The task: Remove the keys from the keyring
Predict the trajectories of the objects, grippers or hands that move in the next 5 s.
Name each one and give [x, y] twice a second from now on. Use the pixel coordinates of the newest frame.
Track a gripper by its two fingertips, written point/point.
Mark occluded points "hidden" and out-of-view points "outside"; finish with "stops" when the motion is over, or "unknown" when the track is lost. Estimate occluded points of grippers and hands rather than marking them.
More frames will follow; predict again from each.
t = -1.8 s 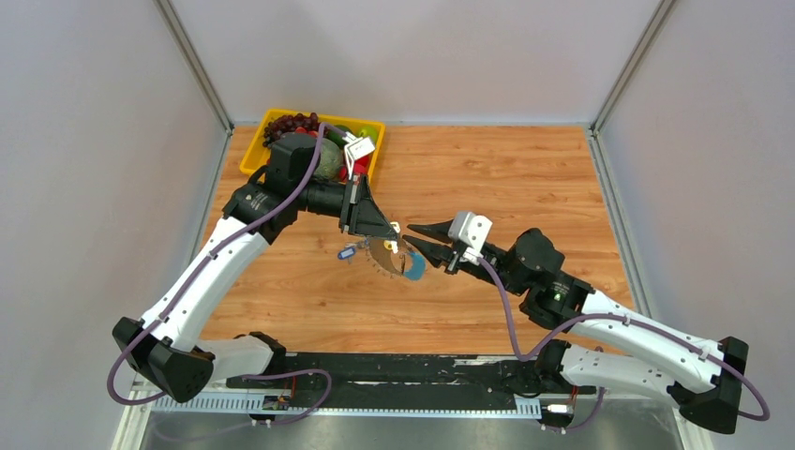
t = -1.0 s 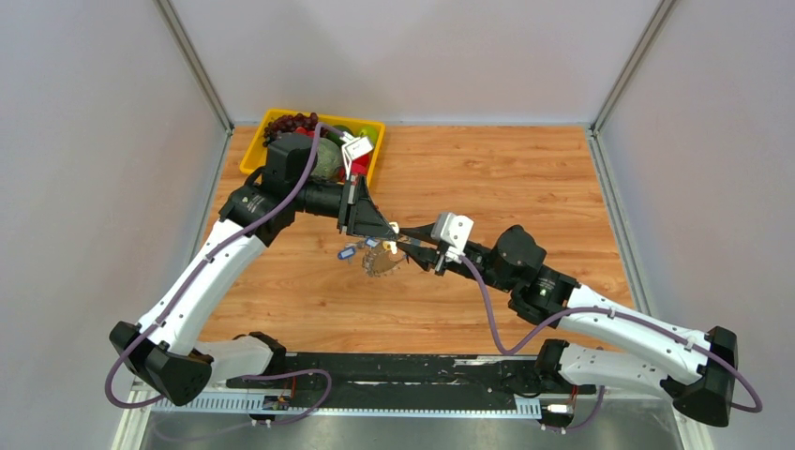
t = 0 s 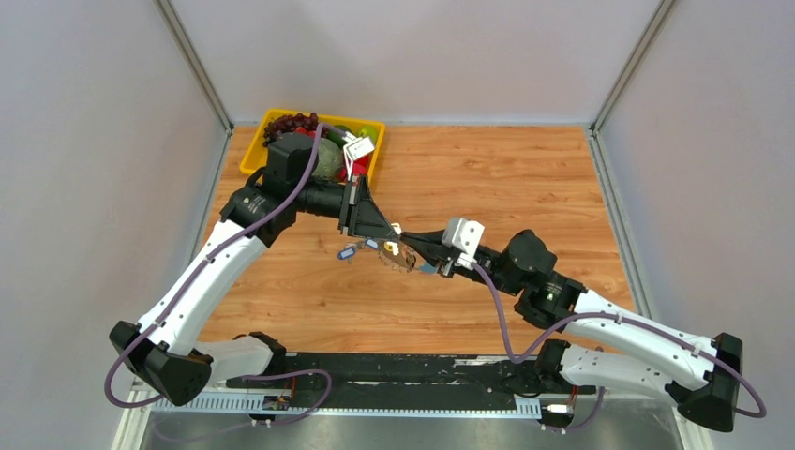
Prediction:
large metal keyring with blue handle: [404, 257] [405, 255] [400, 273] [414, 257] [418, 267] [413, 272] [402, 273] [402, 279] [400, 279] [408, 260] [400, 271]
robot's left gripper: [398, 235]/[398, 235] [396, 238]/[396, 238] [399, 244]/[399, 244] [393, 240]/[393, 240] [395, 248]/[395, 248] [397, 250]/[397, 250] [399, 251]/[399, 251] stops
robot's right gripper: [400, 236]/[400, 236] [407, 247]/[407, 247] [398, 261]/[398, 260] [402, 260]/[408, 244] [396, 251]/[400, 240] [394, 253]/[395, 248] [402, 257]/[402, 257] [402, 260]/[402, 256] [411, 255]/[414, 245] [403, 256]/[407, 243] [397, 255]/[399, 247]

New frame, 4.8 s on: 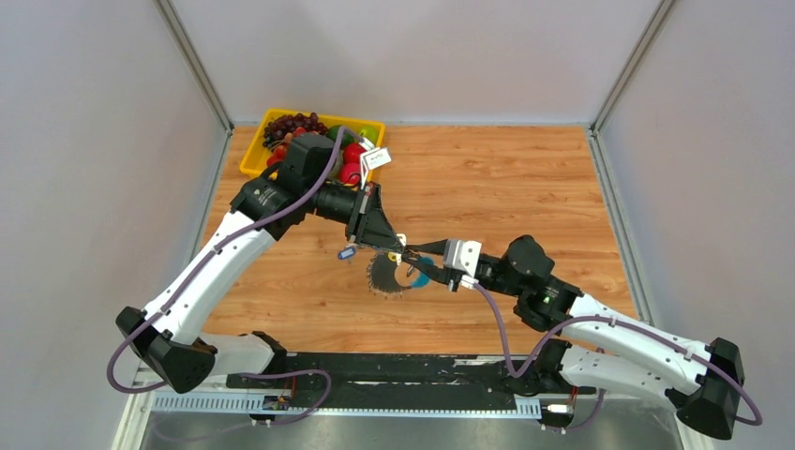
large metal keyring with blue handle: [399, 272] [403, 267] [400, 271] [394, 272] [392, 261] [401, 273] [407, 279] [410, 284] [392, 248] [390, 254] [391, 265]
key with yellow tag: [395, 254] [395, 254] [395, 253] [394, 251] [395, 253] [391, 257] [393, 260] [391, 261] [377, 243] stops
robot's left gripper: [404, 248]/[404, 248] [403, 249]/[403, 249] [403, 249]/[403, 249] [403, 248]/[403, 248] [403, 247]/[403, 247] [399, 248]/[399, 248] [403, 253]/[403, 253] [402, 257]/[402, 257] [384, 236]/[384, 236] stops
robot's right gripper: [399, 256]/[401, 246] [398, 255]/[400, 246] [401, 253]/[403, 246] [398, 249]/[399, 248] [400, 249]/[400, 249] [403, 258]/[403, 257] [400, 264]/[400, 264] [399, 279]/[399, 264] [398, 258]/[405, 236] [397, 247]/[401, 233] [387, 253]/[391, 239]

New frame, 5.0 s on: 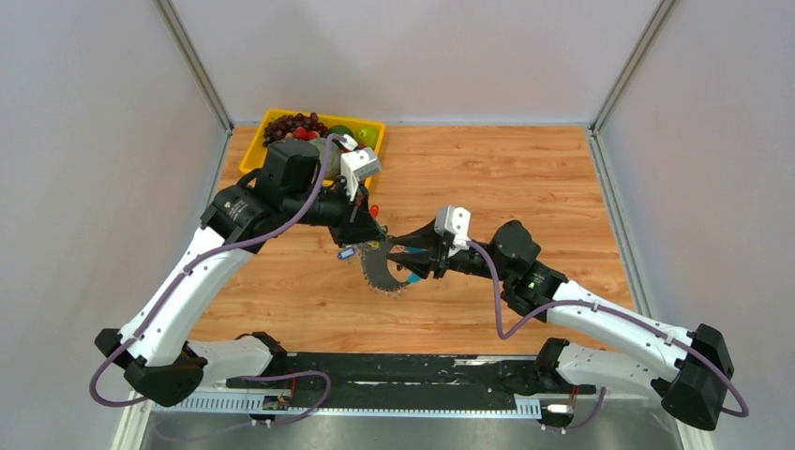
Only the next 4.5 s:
large metal keyring with blue handle: [391, 265] [387, 252] [389, 257] [392, 268] [397, 281] [397, 285] [393, 312] [377, 343] stops
key with yellow tag: [375, 242] [378, 247] [378, 248] [379, 250] [382, 262] [379, 268] [389, 253] [377, 234] hidden [381, 213]
robot's left gripper: [386, 237]/[386, 237] [390, 242]/[390, 242] [390, 242]/[390, 242] [393, 244]/[393, 244] [396, 253]/[396, 253] [391, 261]/[391, 261] [396, 251]/[396, 251] [383, 222]/[383, 222] [357, 206]/[366, 208] [334, 206]/[368, 208]
robot's right gripper: [387, 253]/[391, 239] [387, 251]/[389, 240] [386, 247]/[389, 236] [390, 244]/[390, 244] [394, 259]/[394, 259] [387, 272]/[387, 272] [382, 287]/[382, 287] [406, 250]/[406, 250] [430, 233]/[435, 229] [425, 255]/[457, 237]

